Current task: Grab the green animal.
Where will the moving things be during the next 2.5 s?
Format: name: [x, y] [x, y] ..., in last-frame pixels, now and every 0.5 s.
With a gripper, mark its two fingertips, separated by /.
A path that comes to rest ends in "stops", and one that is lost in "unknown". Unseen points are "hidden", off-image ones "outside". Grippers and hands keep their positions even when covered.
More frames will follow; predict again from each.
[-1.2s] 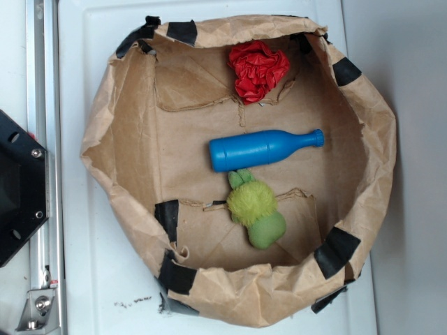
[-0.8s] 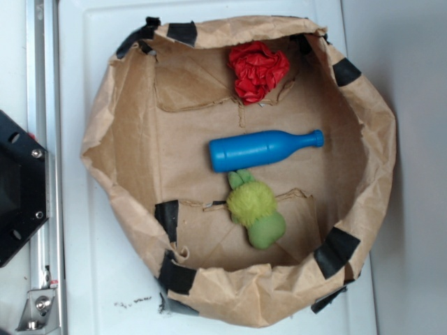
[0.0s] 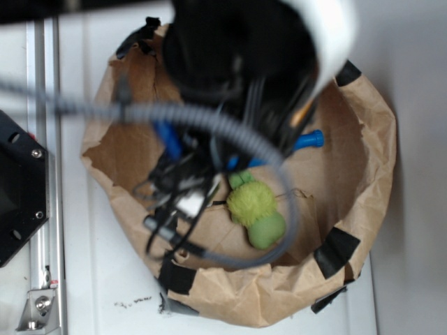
green plush animal: [255, 209] [255, 209] [255, 209] [253, 210] [251, 202] [261, 181]
black robot gripper: [206, 156]/[270, 136] [217, 183]/[277, 164] [227, 193]/[281, 176] [228, 211]/[275, 196] [231, 203]/[266, 191] [240, 181]/[275, 169]

